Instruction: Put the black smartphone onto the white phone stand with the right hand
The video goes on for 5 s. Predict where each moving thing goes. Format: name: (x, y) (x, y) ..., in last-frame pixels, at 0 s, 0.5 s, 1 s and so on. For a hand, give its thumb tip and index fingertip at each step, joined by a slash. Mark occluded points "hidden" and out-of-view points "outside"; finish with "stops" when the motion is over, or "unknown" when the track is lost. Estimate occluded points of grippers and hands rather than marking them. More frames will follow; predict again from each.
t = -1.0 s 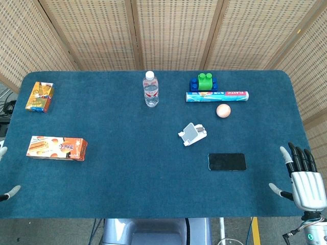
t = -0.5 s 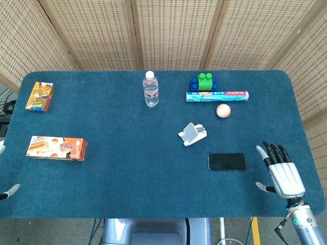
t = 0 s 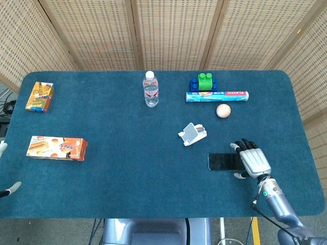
black smartphone: (227, 162) (227, 162) (227, 162) (223, 161) (217, 142) (198, 126) (191, 123) (192, 125) (193, 128) (191, 130) (193, 127)
left robot hand: (21, 183)/(7, 144) (20, 181)/(7, 143) (21, 182)/(7, 143) (21, 182)/(7, 143) (21, 181)/(7, 142) (21, 181)/(8, 142) (23, 178)/(11, 138) stops
right robot hand: (235, 175)/(231, 144) (227, 174)/(224, 148) (226, 173)/(226, 152) (224, 171)/(221, 150) (216, 154)/(207, 138) (206, 133)/(184, 121) (201, 129)/(181, 119) (202, 130)/(182, 120) (204, 133)/(183, 123) (200, 136)/(181, 125) (203, 133)/(183, 121)

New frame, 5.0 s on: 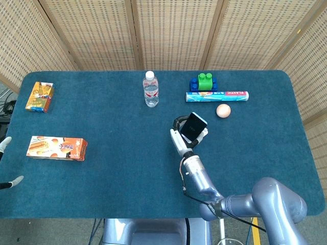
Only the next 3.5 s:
right robot hand: (203, 133)/(183, 121) (200, 135)/(181, 125) (200, 136)/(181, 126) (200, 135)/(180, 128) (199, 134)/(179, 127) (194, 133)/(177, 124) (201, 133)/(186, 121) (212, 132)/(201, 115)

